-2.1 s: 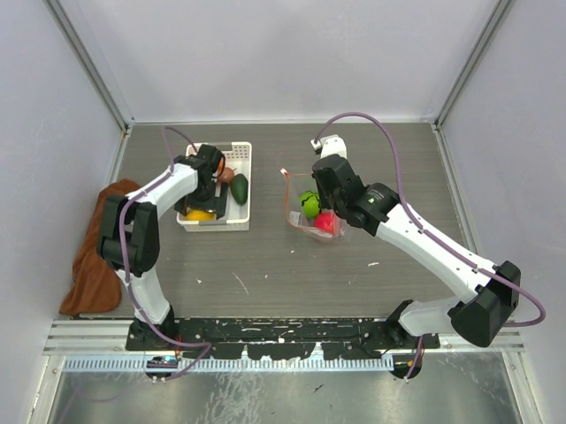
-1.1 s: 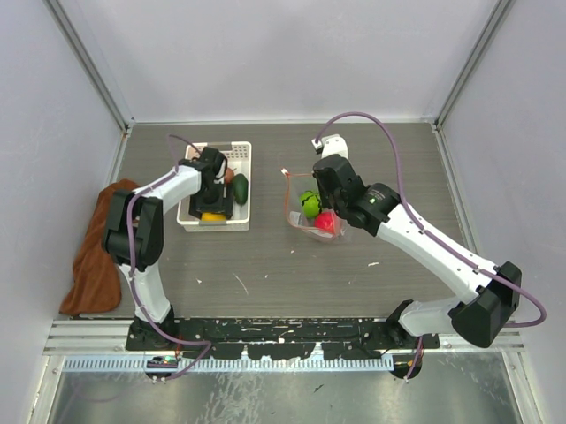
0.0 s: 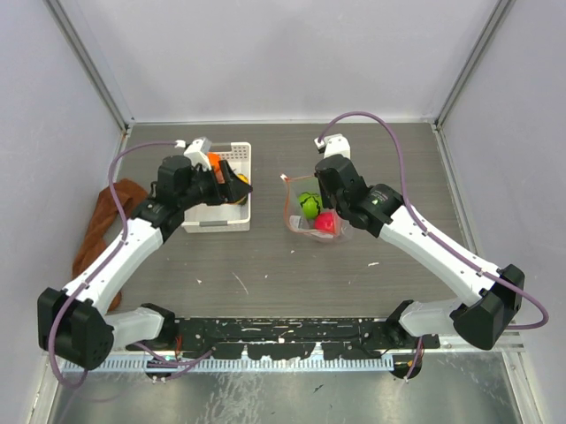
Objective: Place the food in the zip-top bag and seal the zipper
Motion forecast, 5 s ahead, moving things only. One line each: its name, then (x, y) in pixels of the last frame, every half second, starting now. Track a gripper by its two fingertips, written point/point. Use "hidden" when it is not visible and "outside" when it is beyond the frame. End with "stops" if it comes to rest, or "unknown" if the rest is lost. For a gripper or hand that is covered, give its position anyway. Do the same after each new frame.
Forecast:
yellow lemon: (237, 189) (270, 186) (294, 192) (301, 207) (304, 216) (308, 228) stops
robot's left gripper: (230, 190)/(250, 188) (266, 185)/(283, 190) (290, 190)/(307, 197) (298, 201)/(316, 214) (301, 207)/(320, 224) (293, 206)/(316, 225) (263, 192)/(292, 207) (213, 191)/(245, 191) (218, 196)/(242, 190) (224, 191)/(244, 184) (228, 195)/(246, 189)
robot's right gripper: (330, 189)/(330, 189) (326, 191)/(327, 190) (322, 191)/(322, 191) (320, 193)/(320, 193) (319, 194)/(319, 194) stops

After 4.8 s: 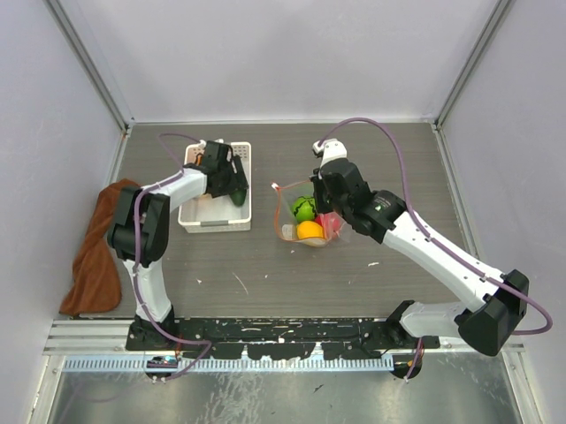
yellow lemon: (310, 231) (308, 232) (308, 232) (308, 232) (308, 232) (307, 232) (307, 231) (306, 231) (306, 231) (300, 232) (291, 235)
dark green avocado: (238, 193) (236, 197) (241, 193) (245, 189) (256, 192) (265, 196) (274, 200) (283, 205) (293, 209) (296, 213) (295, 217)
red apple: (327, 224) (327, 224) (327, 224) (327, 224) (328, 225) (329, 225) (329, 226) (330, 226) (331, 227) (325, 231) (314, 239)
robot's left gripper: (227, 192)/(246, 186) (228, 195)/(244, 190) (222, 191)/(239, 187) (234, 184)/(252, 187) (262, 187)/(277, 203) (290, 190)/(300, 212) (298, 195)/(307, 218) (294, 190)/(308, 219) (276, 190)/(295, 212) (255, 221)/(277, 227) (274, 230)/(277, 231)

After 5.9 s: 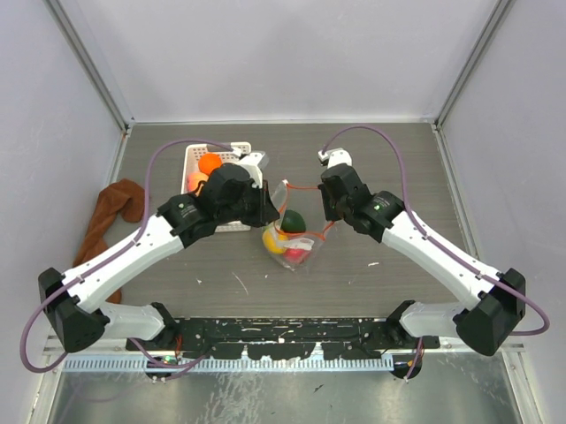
clear zip-top bag with orange zipper: (296, 226) (302, 223) (308, 221) (314, 218) stops
yellow lemon: (275, 240) (285, 237) (296, 234) (306, 231) (313, 229) stops
dark green avocado: (293, 223) (301, 220) (309, 217) (317, 215) (322, 213) stops
peach: (198, 185) hidden hidden hidden hidden hidden (200, 187) (205, 190) (211, 194) (215, 195) (227, 190)
red apple: (295, 252) (308, 246) (320, 241) (333, 236) (340, 232) stops
robot's left gripper: (277, 214)/(278, 214) (273, 208)/(274, 208) (268, 203)/(269, 204) (263, 198)/(268, 199) (227, 190)/(252, 191) (193, 191)/(223, 190) (190, 178)/(217, 176) (194, 183)/(221, 182) (198, 195)/(226, 193) (201, 198)/(224, 196) (208, 189)/(231, 187)
robot's right gripper: (330, 205)/(330, 205) (328, 196)/(328, 195) (330, 194)/(331, 194) (329, 192)/(330, 192) (328, 192)/(329, 192) (328, 192)/(329, 192) (326, 193)/(327, 193) (323, 194)/(324, 193) stops

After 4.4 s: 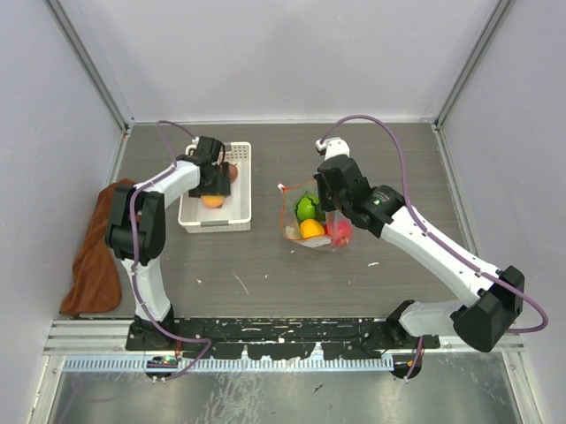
peach: (213, 196) (225, 191) (237, 185) (262, 190) (288, 197) (300, 204) (310, 220) (318, 232) stops
robot's left gripper: (202, 196)/(224, 195) (205, 191)/(228, 188) (221, 186)/(244, 187) (257, 193)/(276, 202) (286, 191)/(302, 210) (298, 199)/(312, 219) (294, 197)/(311, 220) (281, 193)/(303, 217) (230, 181)/(262, 189) (205, 182)/(235, 177) (209, 175)/(235, 168)

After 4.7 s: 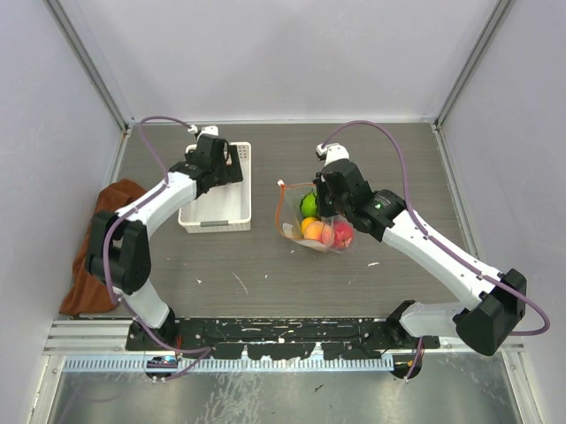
reddish-brown round fruit: hidden (228, 172) (228, 173) (226, 176) (220, 187) (236, 188) (273, 204) (296, 218) stops
robot's left gripper: (207, 180)/(236, 174) (213, 177)/(236, 169) (217, 174)/(239, 167) (217, 176)/(234, 171) (212, 187)/(230, 183) (229, 188)/(247, 188) (265, 198)/(282, 209) (291, 209)/(304, 226) (292, 201)/(307, 217) (287, 194)/(308, 213) (277, 190)/(301, 207)

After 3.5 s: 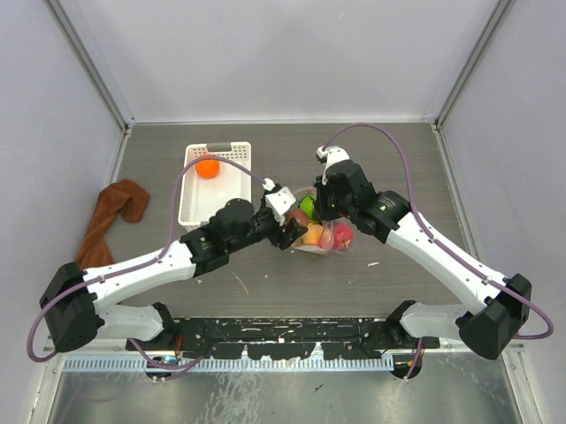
yellow lemon: (310, 231) (309, 231) (307, 231) (305, 232) (303, 232) stops
peach: (317, 237) (316, 237) (314, 237) (313, 237) (311, 237) (310, 237) (308, 237) (306, 237) (305, 238) (305, 237) (310, 237)
small green striped watermelon: (310, 208) (309, 208) (307, 208) (306, 208) (304, 208) stops
red apple: (341, 236) (338, 237) (336, 238) (334, 239) (332, 241) (330, 242) (328, 243) (326, 244) (324, 245) (324, 246) (330, 243)
robot's left gripper: (292, 208)/(305, 226) (292, 200)/(307, 216) (287, 194)/(308, 213) (275, 190)/(300, 206) (258, 212)/(281, 219) (270, 223)/(275, 224) (278, 215)/(279, 215) (273, 218)/(274, 219) (270, 213)/(271, 213) (269, 212)/(271, 213) (249, 193)/(266, 196)
robot's right gripper: (316, 206)/(317, 206) (316, 206)/(317, 206) (316, 206)/(317, 206) (316, 206)/(317, 206) (316, 206)/(317, 206) (317, 207)/(317, 206) (323, 204)/(323, 204) (328, 206)/(329, 206) (331, 196)/(332, 196) stops

